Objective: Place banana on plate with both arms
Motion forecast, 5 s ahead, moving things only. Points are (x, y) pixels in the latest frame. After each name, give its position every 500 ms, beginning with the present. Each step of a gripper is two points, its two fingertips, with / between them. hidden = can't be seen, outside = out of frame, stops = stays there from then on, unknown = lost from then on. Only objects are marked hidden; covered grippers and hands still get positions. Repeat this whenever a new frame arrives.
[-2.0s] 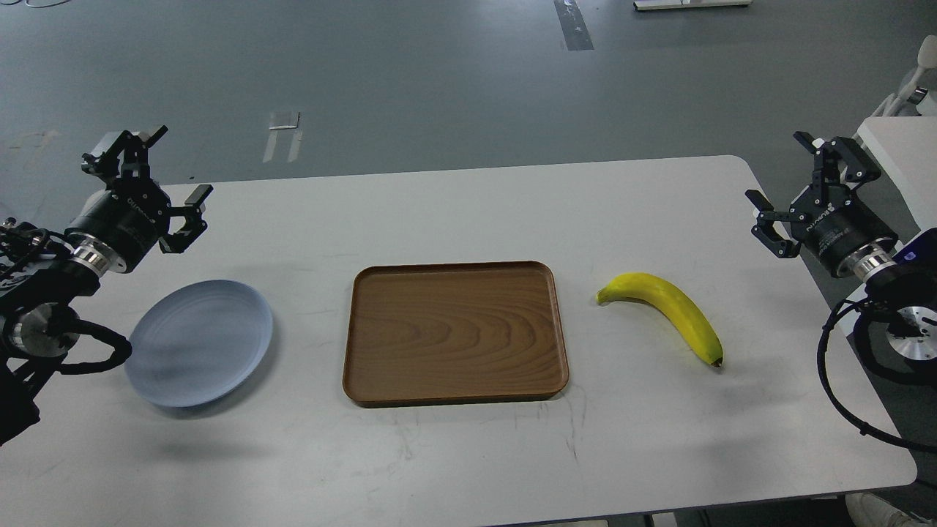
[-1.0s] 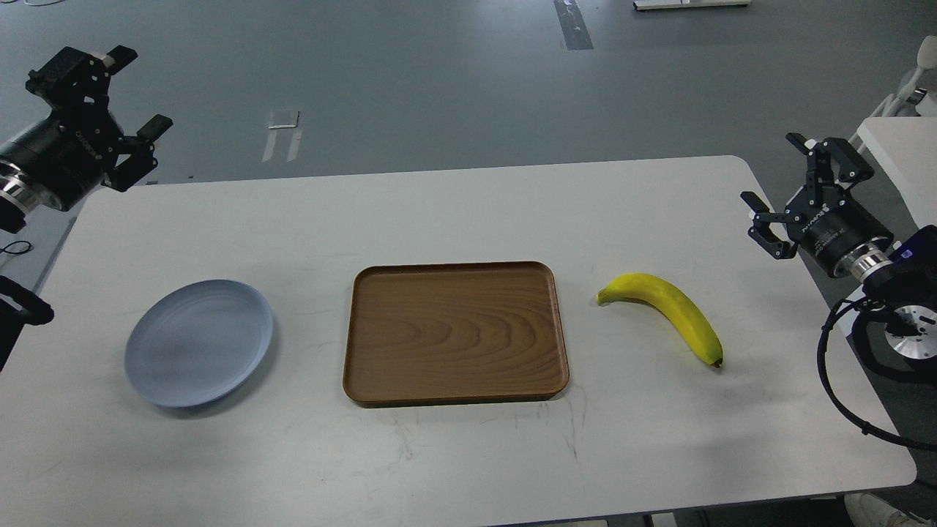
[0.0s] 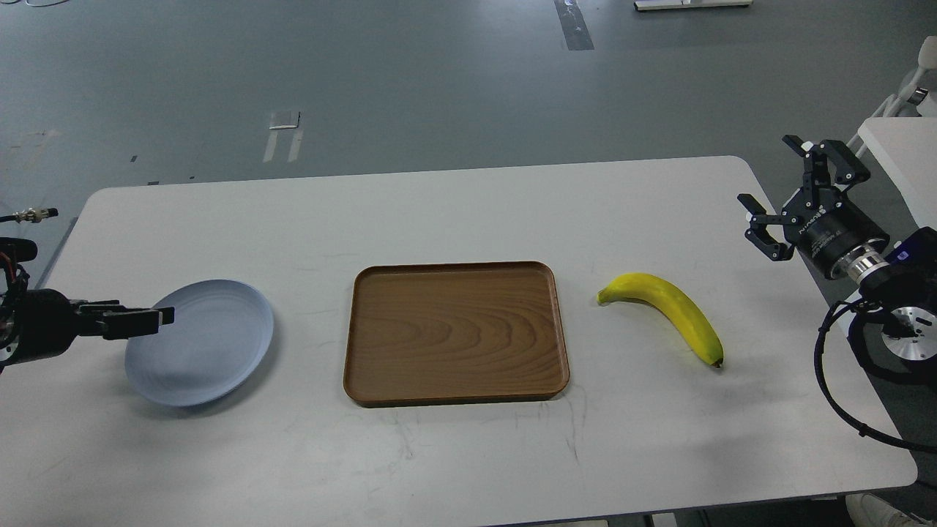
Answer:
light blue plate: (199, 343) (199, 343) (201, 343) (208, 344) (235, 301) (357, 272) (440, 300) (464, 319) stops
robot's left gripper: (179, 311)/(129, 306) (155, 336)/(107, 333) (154, 341)/(124, 340) (152, 341)/(152, 341) (170, 290)/(170, 290) (311, 233)/(311, 233) (399, 263)/(399, 263) (421, 280)/(421, 280) (441, 285)/(403, 270) (433, 190)/(395, 202) (208, 91)/(235, 149)
robot's right gripper: (795, 136)/(750, 190) (792, 138)/(748, 191) (795, 136)/(750, 190) (793, 136)/(748, 189) (796, 134)/(750, 187) (804, 135)/(758, 189) (845, 128)/(797, 183) (851, 128)/(802, 184) (850, 129)/(801, 185) (847, 130)/(798, 185) (832, 136)/(788, 192)

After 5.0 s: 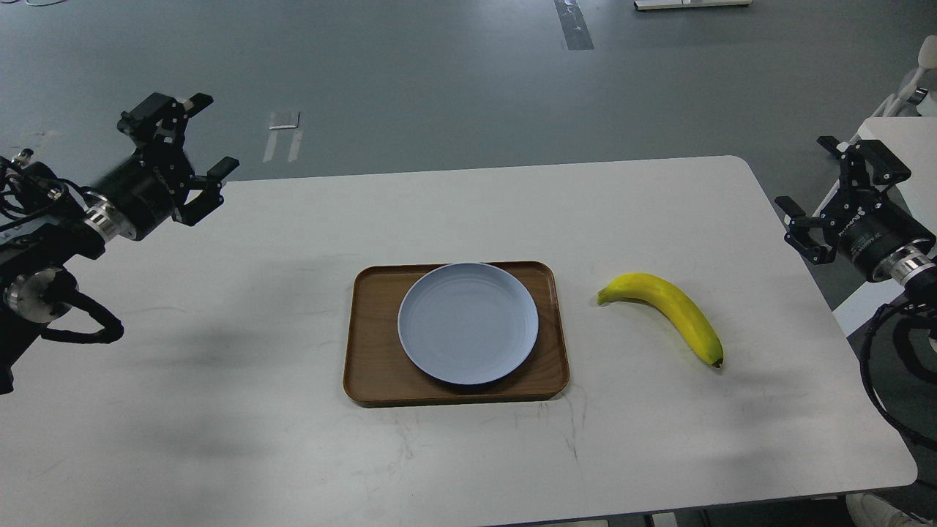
yellow banana: (669, 309) (669, 309) (669, 309) (669, 309) (668, 306) (649, 258) (512, 260) (469, 306) (469, 309) stops
robot's left gripper: (190, 99)/(222, 156) (152, 123)/(193, 177) (146, 122)/(188, 176) (148, 121)/(190, 175) (143, 120)/(185, 174) (137, 117)/(180, 172) (132, 109)/(176, 164) (130, 109)/(174, 164) (129, 108)/(174, 164) (122, 107)/(167, 162) (122, 106)/(167, 162)
robot's right gripper: (824, 140)/(783, 195) (698, 182)/(720, 216) (661, 269)/(705, 251) (662, 307)/(701, 282) (677, 313)/(678, 312) (663, 254)/(663, 254) (523, 258)/(523, 258) (478, 306)/(478, 306) (480, 310)/(492, 297) (467, 317)/(501, 285) (494, 172)/(536, 179)

